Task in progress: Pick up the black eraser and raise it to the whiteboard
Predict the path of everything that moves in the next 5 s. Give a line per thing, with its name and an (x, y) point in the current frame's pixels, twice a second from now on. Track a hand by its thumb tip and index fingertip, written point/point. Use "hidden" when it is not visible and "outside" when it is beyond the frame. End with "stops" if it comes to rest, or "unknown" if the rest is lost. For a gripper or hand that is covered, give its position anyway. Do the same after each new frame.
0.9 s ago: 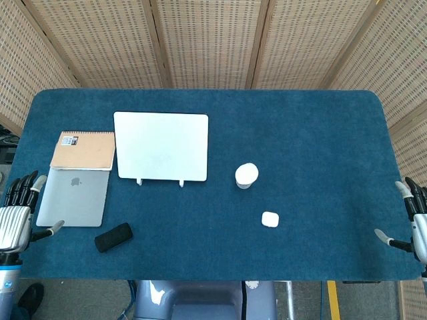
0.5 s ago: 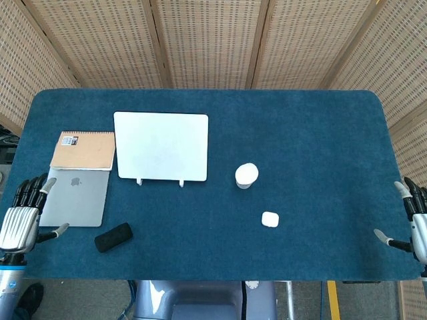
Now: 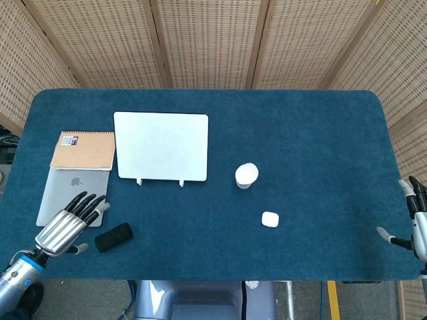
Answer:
black eraser: (113, 237) (113, 237) (113, 237) (114, 237) (115, 231) (117, 164) (122, 147) (124, 140) (127, 139) stops
left robot hand: (87, 245)/(109, 205) (94, 250)/(128, 217) (99, 254)/(135, 225) (103, 255)/(138, 230) (109, 249)/(138, 222) (117, 183)/(130, 149) (125, 166)/(133, 131) (129, 158)/(134, 123) (131, 157)/(135, 119) (132, 157)/(137, 118) (135, 159)/(140, 120)

